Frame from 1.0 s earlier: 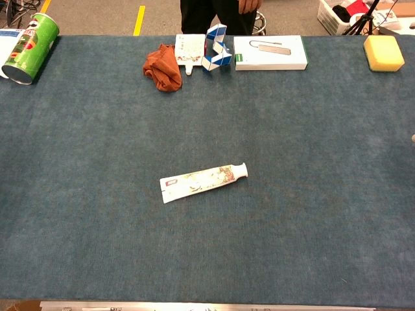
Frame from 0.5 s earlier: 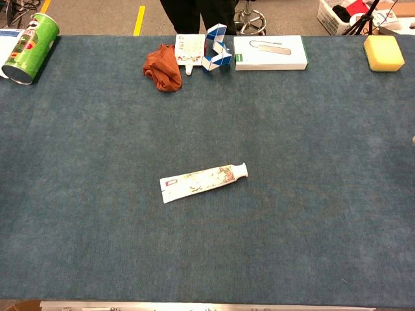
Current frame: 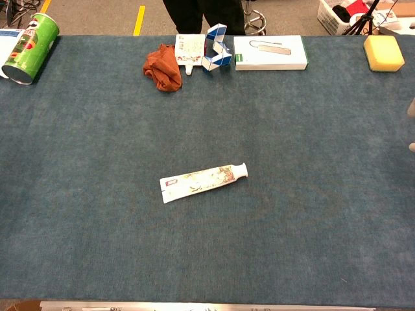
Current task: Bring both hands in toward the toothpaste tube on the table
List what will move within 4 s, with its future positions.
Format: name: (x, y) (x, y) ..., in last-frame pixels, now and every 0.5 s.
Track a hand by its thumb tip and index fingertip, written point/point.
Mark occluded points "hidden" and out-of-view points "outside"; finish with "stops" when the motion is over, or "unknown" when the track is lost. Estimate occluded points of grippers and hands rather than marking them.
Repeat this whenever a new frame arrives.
right robot hand: (410, 147)/(409, 113) (407, 144)/(414, 115) (403, 150)/(414, 118) (398, 151)/(414, 120) (379, 150)/(414, 124) (367, 168)/(414, 140) (373, 185)/(414, 155) outside outside

